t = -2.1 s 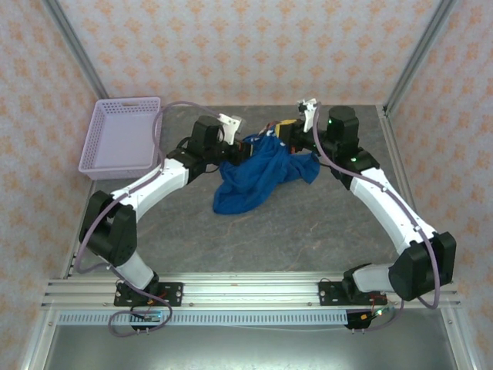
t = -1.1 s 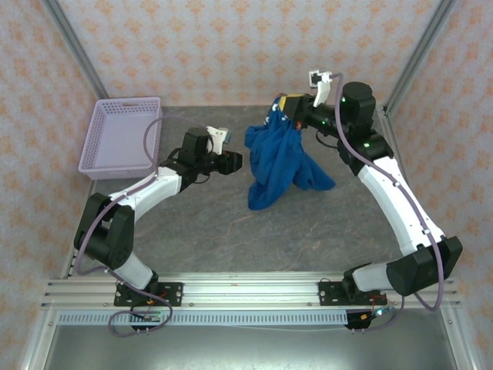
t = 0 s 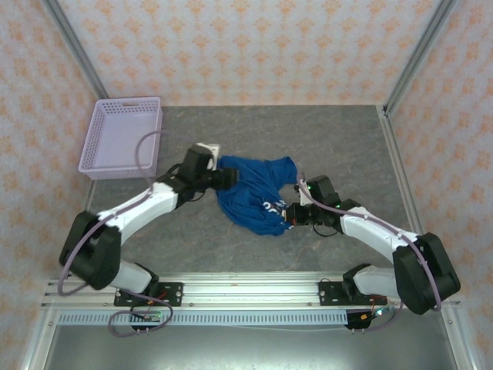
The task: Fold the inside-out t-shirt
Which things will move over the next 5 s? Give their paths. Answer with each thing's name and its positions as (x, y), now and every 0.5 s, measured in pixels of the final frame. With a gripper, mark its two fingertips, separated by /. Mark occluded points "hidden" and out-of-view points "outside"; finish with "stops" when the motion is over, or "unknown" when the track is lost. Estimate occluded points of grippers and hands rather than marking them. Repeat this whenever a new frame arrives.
blue t-shirt: (255, 193) (255, 193) (257, 188) (263, 177) (263, 178) (261, 180) (261, 180) (264, 169) (267, 175) stops
robot's left gripper: (215, 172)/(233, 174) (251, 171)/(267, 183) (266, 179)/(266, 179) (241, 125)/(241, 125) (243, 135)/(243, 135) (242, 138)/(242, 138) (242, 137)/(242, 137) (230, 130)/(230, 130) (214, 136)/(232, 136) (259, 150)/(273, 158) (268, 139)/(268, 139)
robot's right gripper: (286, 215)/(287, 215) (288, 204)/(288, 204) (290, 188)/(290, 188) (303, 163)/(303, 163) (307, 165)/(311, 165) (286, 188)/(300, 185) (276, 181)/(277, 180) (282, 139)/(282, 139) (280, 127)/(280, 127) (280, 127)/(280, 127) (291, 129)/(297, 131)

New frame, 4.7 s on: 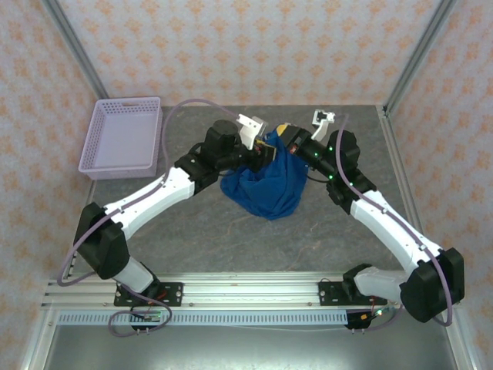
blue t-shirt: (267, 178) (263, 177) (257, 177) (253, 168) (250, 166) (250, 165) (254, 161) (275, 156) (298, 154) (276, 158) (306, 157)
robot's left gripper: (271, 146)/(275, 149) (260, 132)/(261, 132) (257, 128)/(257, 128) (248, 101)/(248, 101) (249, 97)/(249, 97) (248, 98)/(248, 98) (229, 89)/(229, 89) (247, 90)/(247, 90) (275, 60)/(275, 60) (242, 85)/(242, 84) (277, 112)/(277, 112)
robot's right gripper: (280, 128)/(280, 128) (288, 146)/(300, 146) (267, 172)/(270, 172) (292, 140)/(292, 140) (269, 168)/(283, 162) (270, 162)/(270, 162) (301, 148)/(301, 148) (329, 97)/(329, 97) (338, 85)/(338, 85) (290, 123)/(290, 123) (384, 74)/(384, 74)

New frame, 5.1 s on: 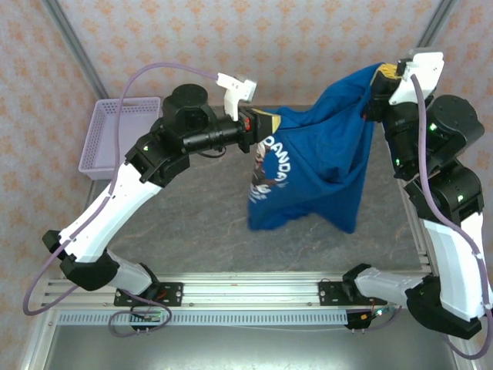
blue t-shirt: (315, 156) (292, 189) (286, 197) (286, 198) (286, 199) stops
robot's left gripper: (278, 117)/(278, 117) (224, 187)/(224, 187) (205, 196)/(220, 197) (226, 190)/(239, 194) (227, 193)/(241, 196) (233, 200)/(239, 201) (238, 180)/(239, 180) (217, 190)/(234, 195) (243, 199)/(252, 206) (248, 181)/(248, 181) (252, 186)/(252, 186)
robot's right gripper: (380, 67)/(381, 67) (267, 130)/(267, 130) (236, 156)/(236, 156) (246, 148)/(257, 145) (273, 201)/(290, 195) (287, 191)/(287, 191) (295, 183)/(295, 183) (279, 191)/(279, 191) (280, 188)/(280, 188) (290, 176)/(290, 176) (281, 188)/(293, 181)

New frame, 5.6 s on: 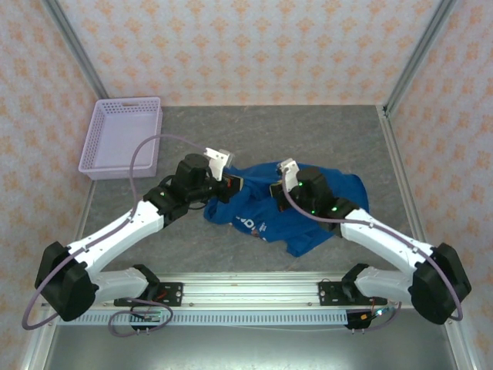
robot's left gripper: (241, 180)/(241, 180) (221, 171)/(234, 174) (249, 201)/(255, 203) (251, 192)/(259, 193) (263, 192)/(264, 192) (254, 173)/(254, 173) (254, 178)/(254, 178) (253, 183)/(253, 183) (241, 177)/(241, 177) (218, 177)/(223, 177) (247, 203)/(255, 206)
robot's right gripper: (273, 186)/(273, 186) (267, 183)/(267, 183) (269, 181)/(269, 181) (269, 184)/(269, 183) (270, 181)/(270, 181) (290, 178)/(290, 178) (295, 172)/(306, 170) (274, 188)/(292, 175) (268, 187)/(268, 187) (254, 175)/(254, 175) (256, 170)/(256, 170)

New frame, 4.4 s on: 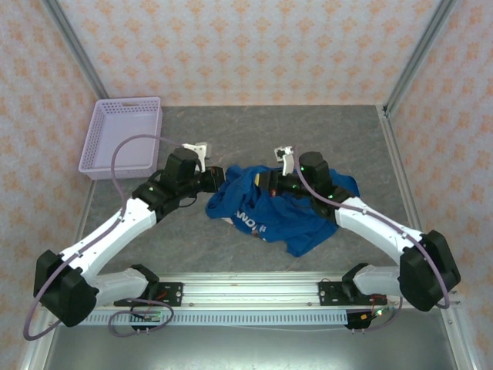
robot's left gripper: (220, 173)/(223, 173) (243, 204)/(252, 207) (249, 185)/(258, 188) (257, 183)/(257, 183) (254, 173)/(255, 173) (253, 174)/(253, 174) (231, 169)/(231, 169) (221, 181)/(229, 180) (238, 184)/(247, 187) (249, 181)/(251, 182) (247, 180)/(247, 180)
robot's right gripper: (255, 177)/(255, 177) (254, 171)/(255, 171) (258, 169)/(258, 169) (264, 169)/(264, 169) (277, 173)/(289, 170) (265, 187)/(274, 184) (280, 177)/(280, 177) (269, 178)/(269, 178) (270, 176)/(270, 176) (271, 177)/(271, 177) (288, 183)/(291, 182)

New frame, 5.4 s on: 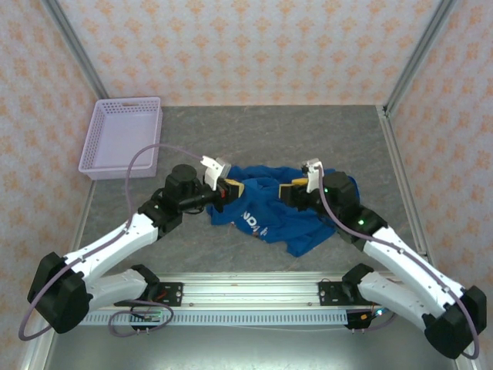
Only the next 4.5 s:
robot's left gripper: (243, 186)/(243, 186) (242, 188)/(242, 188) (231, 203)/(231, 203) (226, 207)/(239, 213) (240, 211)/(247, 215) (237, 217)/(237, 217) (235, 192)/(235, 192) (226, 207)/(227, 207) (217, 222)/(228, 226) (216, 233)/(225, 235)
robot's right gripper: (281, 187)/(293, 183) (271, 181)/(273, 181) (271, 191)/(271, 191) (270, 208)/(270, 208) (270, 213)/(270, 213) (280, 220)/(280, 220) (277, 200)/(277, 200) (288, 212)/(288, 212) (280, 227)/(285, 227) (241, 230)/(249, 228)

